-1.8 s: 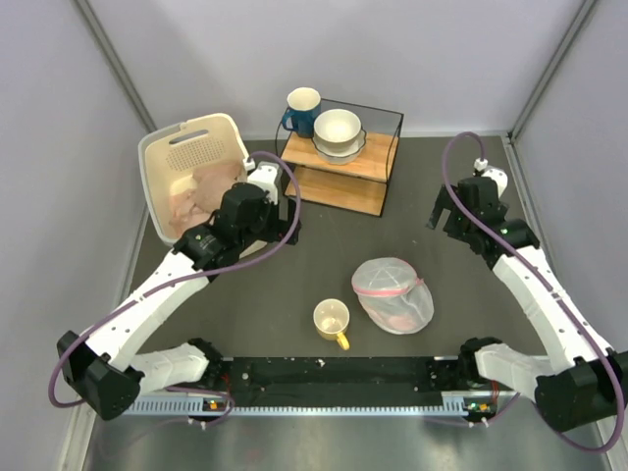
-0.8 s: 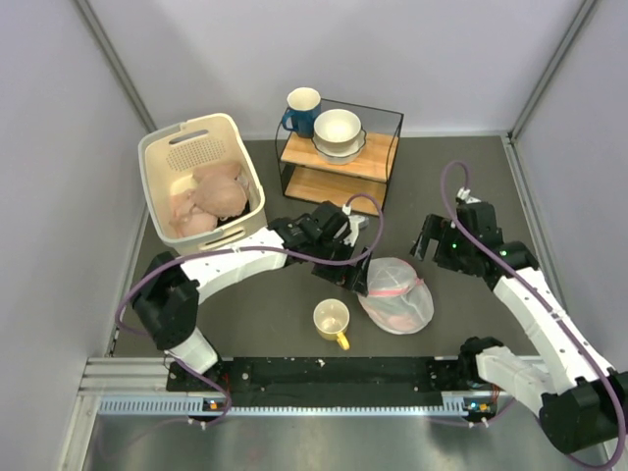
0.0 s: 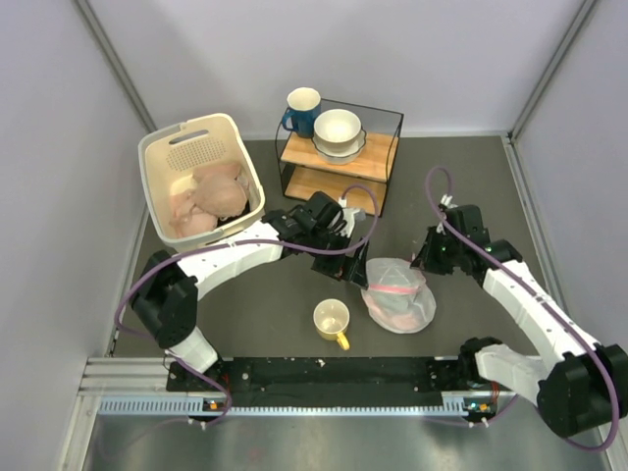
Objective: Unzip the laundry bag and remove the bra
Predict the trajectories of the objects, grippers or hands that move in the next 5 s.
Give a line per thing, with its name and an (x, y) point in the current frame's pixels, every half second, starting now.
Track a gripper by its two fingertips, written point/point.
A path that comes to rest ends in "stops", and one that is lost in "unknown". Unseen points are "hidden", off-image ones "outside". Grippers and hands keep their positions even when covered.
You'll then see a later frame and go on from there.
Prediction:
white mesh laundry bag with pink zipper: (397, 295) (401, 290) (377, 259) (362, 239) (362, 237) (364, 238) (364, 238) (369, 238) (376, 240) (372, 243) (369, 244)
robot's left gripper: (342, 279)/(367, 287) (372, 285)/(372, 285) (368, 212)/(391, 224) (327, 236)/(354, 239) (331, 233)/(358, 234) (333, 235)/(360, 235) (335, 237)/(362, 237) (346, 246)/(373, 242) (358, 247)/(373, 242) (368, 241)/(368, 241) (369, 244)/(369, 244)
robot's right gripper: (412, 265)/(412, 265) (412, 250)/(442, 259) (417, 251)/(446, 263) (401, 245)/(424, 260) (387, 228)/(398, 241) (391, 225)/(405, 240) (386, 220)/(395, 230) (398, 225)/(398, 225) (407, 242)/(407, 242) (402, 239)/(412, 244) (372, 273)/(382, 277)

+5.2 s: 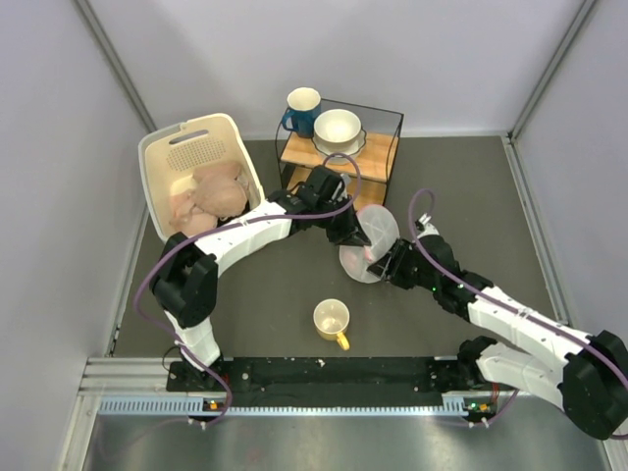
white mesh laundry bag with pink zipper: (369, 244) (369, 244) (369, 244) (371, 244) (374, 244) (377, 241) (377, 239) (377, 239) (378, 242) (382, 257) (380, 258)
robot's left gripper: (369, 244)/(369, 244) (369, 243)/(369, 243) (369, 242)/(369, 242) (366, 240)/(366, 240) (365, 239)/(365, 239) (335, 241)/(360, 233) (355, 258)/(374, 250) (372, 245)/(372, 245) (375, 228)/(375, 228) (357, 230)/(381, 227) (369, 251)/(391, 245)
robot's right gripper: (369, 268)/(378, 272) (367, 269)/(376, 273) (372, 266)/(376, 268) (384, 267)/(384, 267) (395, 272)/(395, 272) (389, 267)/(389, 267) (385, 264)/(385, 264) (387, 264)/(387, 264) (401, 267)/(401, 267) (390, 263)/(390, 263) (387, 263)/(387, 263)

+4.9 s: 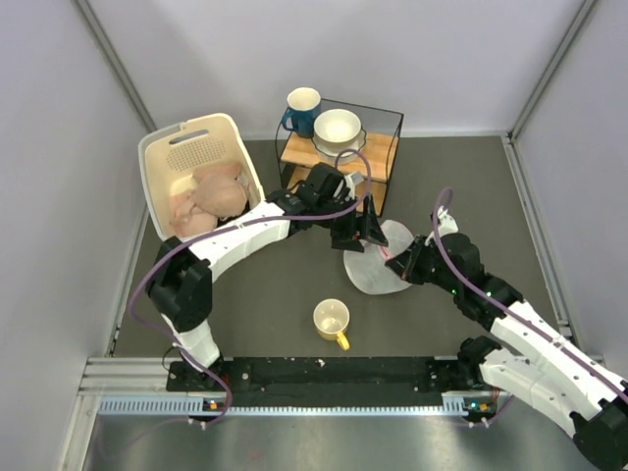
white mesh laundry bag with pink zipper: (380, 258) (381, 255) (385, 242) (387, 254) (387, 254) (388, 249) (383, 238) (382, 231) stops
robot's left gripper: (365, 250)/(387, 244) (383, 246)/(383, 246) (379, 221)/(382, 220) (360, 241)/(385, 237) (373, 262)/(398, 253) (384, 253)/(384, 253) (377, 234)/(377, 234) (376, 229)/(376, 229) (370, 226)/(370, 226) stops
robot's right gripper: (387, 262)/(387, 262) (394, 264)/(394, 264) (410, 269)/(410, 269) (403, 261)/(403, 261) (401, 261)/(401, 261) (406, 266)/(406, 266) (417, 273)/(417, 273) (399, 270)/(413, 273) (380, 261)/(393, 261) (378, 259)/(389, 258) (388, 259)/(388, 259)

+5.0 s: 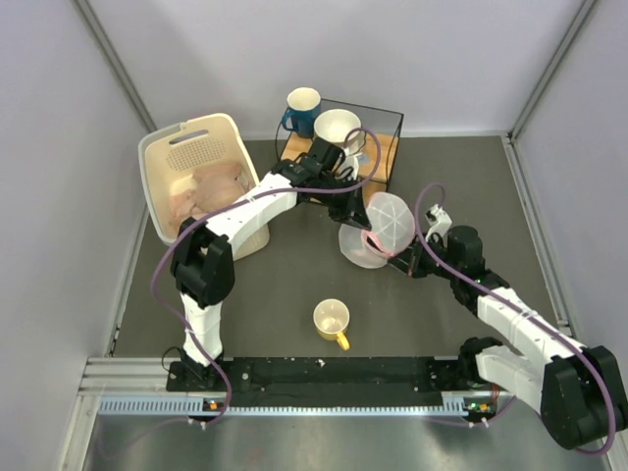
white mesh laundry bag with pink zipper: (377, 231) (380, 235) (384, 244) (386, 245) (389, 244) (390, 241) (386, 239) stops
robot's left gripper: (370, 228)/(370, 228) (371, 229)/(371, 229) (353, 228)/(381, 225) (351, 251)/(377, 240) (372, 249)/(372, 249) (371, 234)/(371, 234) (348, 227)/(374, 221) (354, 254)/(375, 245) (362, 252)/(378, 245) (365, 247)/(365, 247) (366, 225)/(366, 225)
robot's right gripper: (389, 260)/(389, 260) (402, 265)/(402, 265) (393, 274)/(393, 274) (391, 272)/(391, 272) (394, 271)/(394, 271) (406, 274)/(406, 274) (393, 272)/(393, 272) (391, 270)/(391, 270) (391, 270)/(391, 270) (395, 272)/(395, 272) (400, 275)/(400, 275)

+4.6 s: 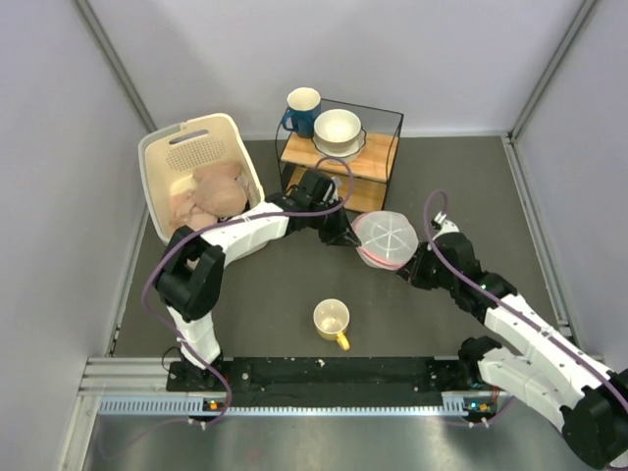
white mesh laundry bag with pink zipper: (386, 240) (385, 239) (383, 238) (380, 237) (375, 238) (373, 242) (367, 245) (370, 253) stops
robot's left gripper: (359, 243)/(359, 243) (366, 221)/(366, 221) (354, 226)/(354, 226) (352, 220)/(352, 220) (349, 229)/(349, 229) (352, 235)/(352, 235) (341, 234)/(359, 232) (362, 222)/(375, 222) (347, 249)/(367, 252) (356, 253)/(368, 255) (373, 246)/(373, 246)
robot's right gripper: (398, 272)/(398, 272) (399, 274)/(399, 274) (410, 272)/(410, 272) (409, 268)/(409, 268) (400, 249)/(426, 251) (367, 242)/(382, 242) (391, 242)/(391, 242) (400, 260)/(400, 260) (401, 257)/(401, 257) (405, 254)/(405, 254) (407, 254)/(407, 254)

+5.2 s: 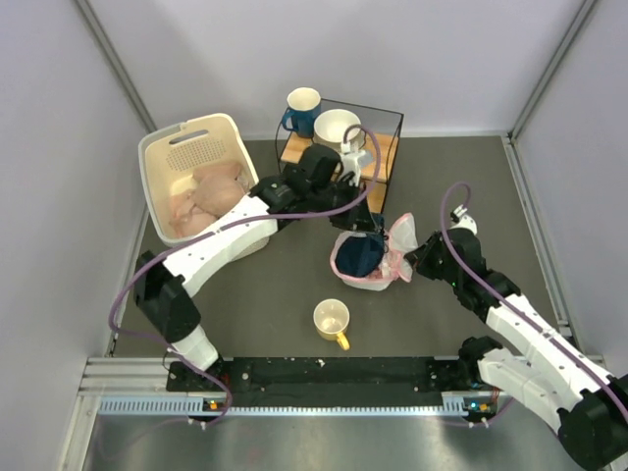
white mesh laundry bag with pink zipper: (374, 255) (378, 254) (376, 255) (376, 255) (376, 255) (376, 255) (376, 253) (378, 252) (378, 253) (372, 241) (372, 241)
navy blue bra: (360, 249) (366, 218) (277, 160) (198, 177) (216, 208) (220, 215) (220, 216) (220, 216) (220, 216) hidden hidden
pink bra: (369, 265) (368, 261) (366, 258) (365, 257) (365, 257) (365, 257) (365, 256) (369, 256) (374, 251) (382, 227) (393, 209)
robot's left gripper: (376, 230)/(376, 230) (360, 180)/(360, 180) (283, 106)/(283, 106) (192, 123)/(192, 123) (203, 166)/(234, 150) (350, 221)/(371, 227) (347, 241)/(374, 248) (351, 251)/(359, 253) (368, 236)/(368, 236) (376, 213)/(376, 213) (390, 195)/(390, 195)
robot's right gripper: (408, 256)/(408, 256) (408, 255)/(408, 255) (408, 256)/(408, 256) (407, 258)/(407, 258) (406, 257)/(406, 257) (407, 256)/(407, 256) (407, 255)/(407, 255) (411, 253)/(411, 253) (413, 256)/(413, 256) (412, 256)/(412, 256) (391, 257)/(391, 257)

